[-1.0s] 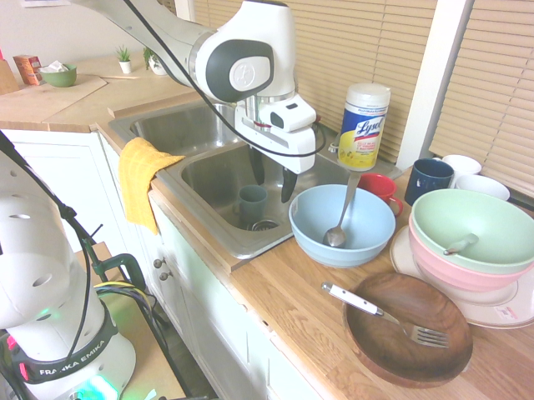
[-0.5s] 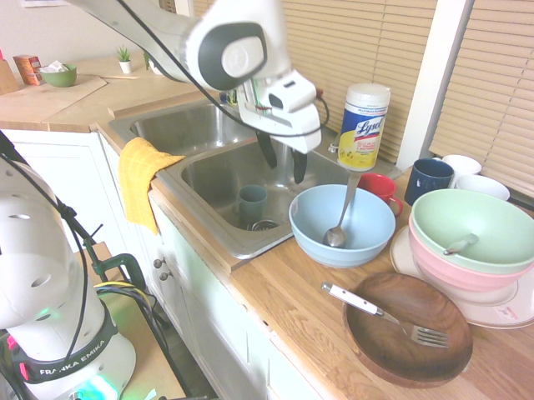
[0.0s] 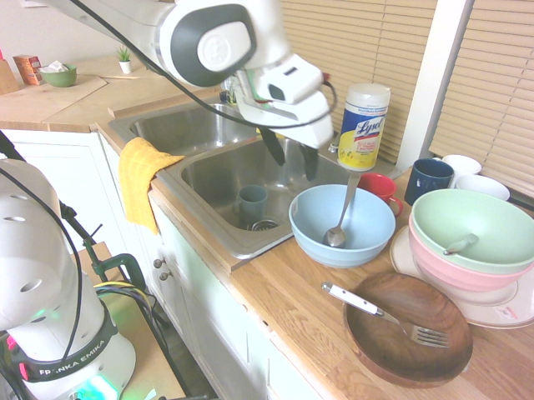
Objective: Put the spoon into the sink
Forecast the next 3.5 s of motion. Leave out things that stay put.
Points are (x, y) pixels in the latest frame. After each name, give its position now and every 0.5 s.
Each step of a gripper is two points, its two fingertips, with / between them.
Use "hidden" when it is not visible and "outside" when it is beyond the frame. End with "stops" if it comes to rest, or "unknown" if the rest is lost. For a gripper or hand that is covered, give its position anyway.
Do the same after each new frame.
metal spoon: (343, 215) (343, 215) (343, 215) (343, 215) (343, 215) (346, 214) (351, 207) (318, 152)
robot gripper: (281, 165)/(310, 180) (300, 186)/(334, 201) (318, 206)/(353, 220) (329, 215)/(351, 224) (339, 224)/(348, 227) (344, 224)/(349, 226) (351, 211)/(356, 213) (317, 153)/(323, 155)

